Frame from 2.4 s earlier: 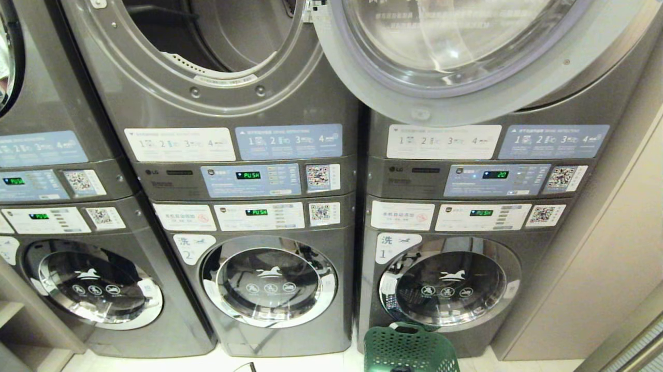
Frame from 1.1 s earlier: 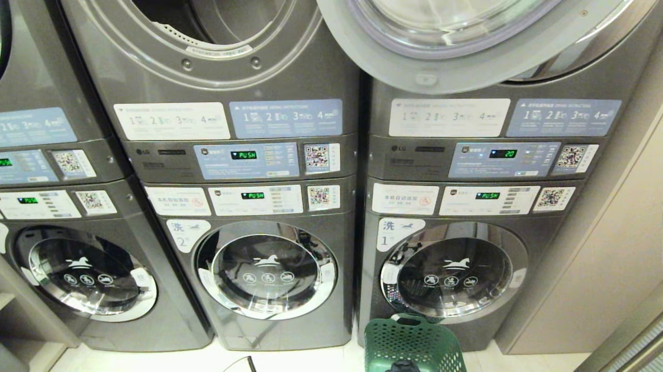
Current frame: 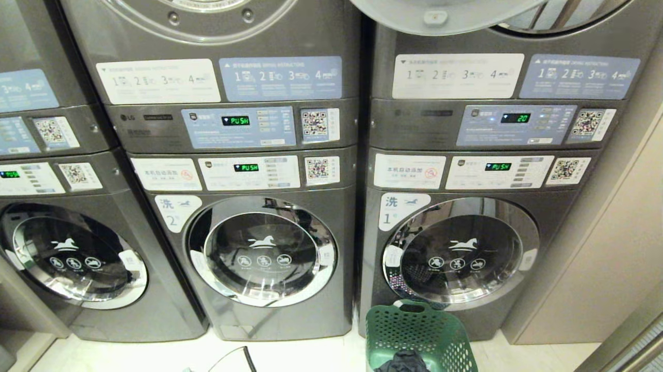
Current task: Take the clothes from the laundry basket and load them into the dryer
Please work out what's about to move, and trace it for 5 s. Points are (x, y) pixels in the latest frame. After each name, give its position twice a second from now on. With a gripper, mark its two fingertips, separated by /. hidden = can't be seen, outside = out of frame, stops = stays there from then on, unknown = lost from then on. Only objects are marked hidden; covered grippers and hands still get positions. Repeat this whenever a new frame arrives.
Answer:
dark navy garment: (404, 366) (409, 357) (411, 346) (414, 336) (417, 329) (418, 327) (418, 327) (418, 314) (417, 302) (420, 290) (425, 279)

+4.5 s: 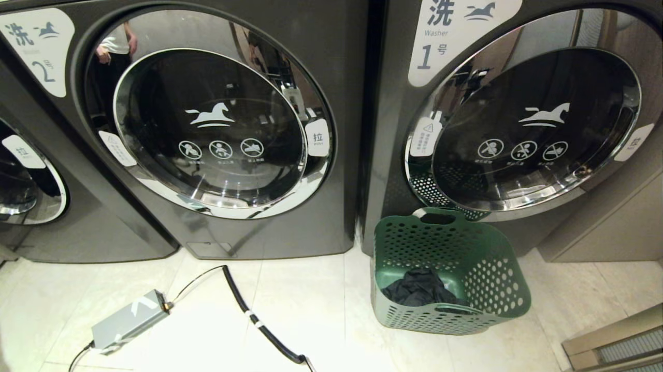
dark navy garment: (420, 290) (424, 280) (428, 269) (432, 259) (437, 247) (440, 239) stops
right gripper: outside outside outside outside outside outside outside outside (491, 257)/(493, 229) (451, 256)/(454, 228) (422, 254)/(425, 225)

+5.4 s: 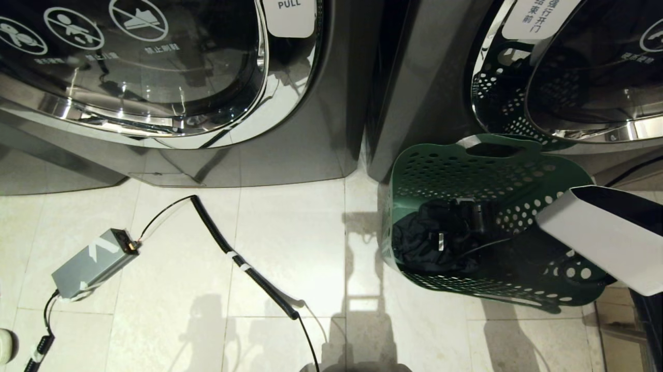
dark navy garment: (440, 239) (439, 239) (438, 238) (454, 228) (481, 213) (508, 197) (592, 217) (602, 286) (592, 322) (588, 322) (585, 321)
right gripper: (420, 254)/(423, 227) (415, 256)/(416, 235) (414, 251)/(414, 241) (438, 238)/(438, 233) (477, 222)/(478, 217) (516, 206)/(517, 201) outside outside outside outside outside

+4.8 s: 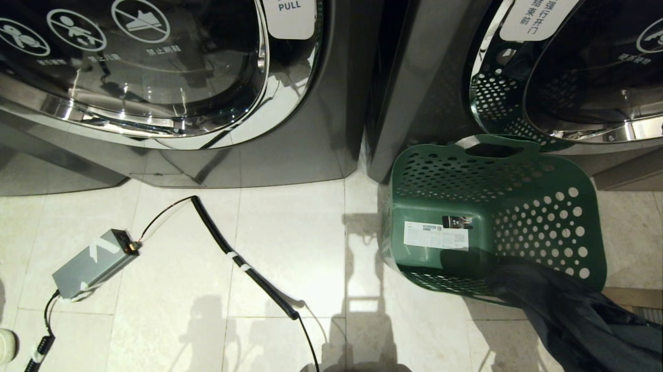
dark navy garment: (585, 321) (585, 321) (585, 321) (584, 324) (586, 332) (590, 339) (595, 344) (600, 349) stops

